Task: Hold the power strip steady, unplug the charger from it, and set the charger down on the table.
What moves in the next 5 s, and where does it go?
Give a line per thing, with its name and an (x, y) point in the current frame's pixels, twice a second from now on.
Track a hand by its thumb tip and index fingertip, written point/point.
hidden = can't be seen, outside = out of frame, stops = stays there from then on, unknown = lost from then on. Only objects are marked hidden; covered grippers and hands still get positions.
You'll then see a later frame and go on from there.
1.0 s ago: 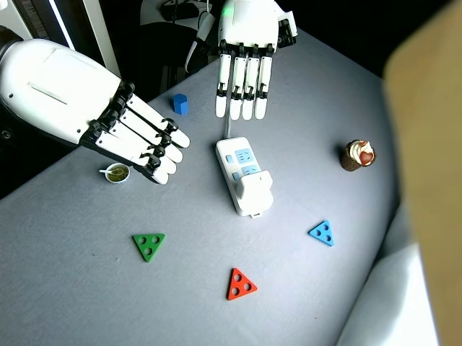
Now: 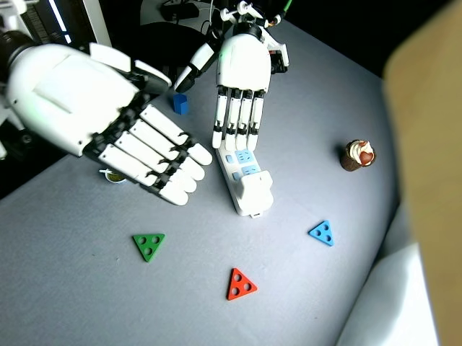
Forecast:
left robot hand: (167, 84)/(208, 159) (195, 99)/(236, 170) (224, 115)/(264, 180) (232, 148)/(275, 200) (227, 161)/(274, 197) (231, 172)/(279, 213) (234, 178)/(279, 218) (239, 179)/(286, 211) (241, 181)/(275, 205) (239, 181)/(268, 202) (232, 182)/(266, 202)
right robot hand: (178, 89)/(216, 146) (178, 94)/(216, 151) (177, 100)/(215, 157) (176, 105)/(215, 160) stops

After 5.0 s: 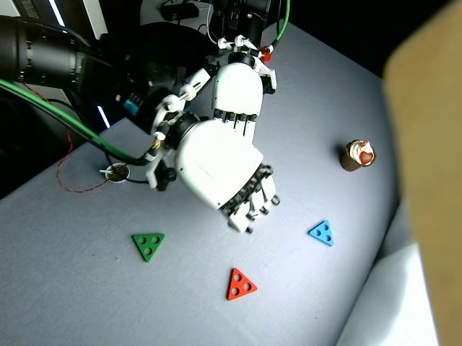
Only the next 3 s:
white charger: hidden (216, 192) (208, 193) (192, 195) (191, 187) (193, 179) (193, 179)
left robot hand: (232, 182)/(266, 202) (205, 193)/(231, 196) (193, 198)/(214, 198) (178, 197)/(206, 194) (171, 180)/(210, 178) (164, 152)/(213, 153) (165, 131)/(206, 129)

